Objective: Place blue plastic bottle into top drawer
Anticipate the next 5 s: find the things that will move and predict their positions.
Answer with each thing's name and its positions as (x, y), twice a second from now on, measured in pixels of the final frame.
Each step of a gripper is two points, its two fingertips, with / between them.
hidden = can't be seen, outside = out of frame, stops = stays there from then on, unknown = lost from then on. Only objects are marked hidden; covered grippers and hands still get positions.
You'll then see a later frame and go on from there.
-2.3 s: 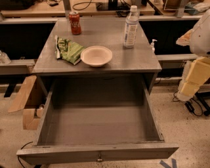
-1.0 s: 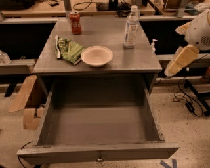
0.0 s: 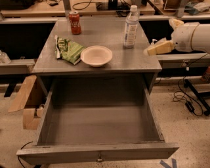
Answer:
clear plastic bottle with blue label: (131, 28) (131, 28) (131, 28) (131, 28) (131, 28) (131, 28) (130, 28) (128, 28) (126, 29) (126, 25) (129, 14)
robot gripper: (145, 52)/(171, 20) (144, 51)/(170, 18) (138, 46)/(165, 15) (129, 35)/(157, 11) (123, 28)/(150, 9) (119, 28)/(143, 13) (118, 28)/(135, 16) (118, 26)/(127, 19) (119, 26)/(124, 20) (119, 23)/(124, 17) (122, 11)/(127, 6)

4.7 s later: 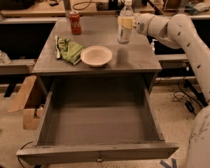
clear plastic bottle with blue label: (126, 22) (130, 14) (129, 24) (126, 39) (122, 47) (109, 68) (96, 88) (90, 97) (87, 104) (81, 109) (75, 115)
robot gripper: (119, 20)/(124, 14) (123, 10)/(128, 6) (121, 23)/(127, 16) (117, 39)/(123, 29) (113, 49)/(119, 38) (100, 69)/(106, 58) (87, 90)/(94, 78) (81, 99)/(87, 87) (78, 106)/(83, 94) (74, 113)/(79, 99) (69, 120)/(73, 105)

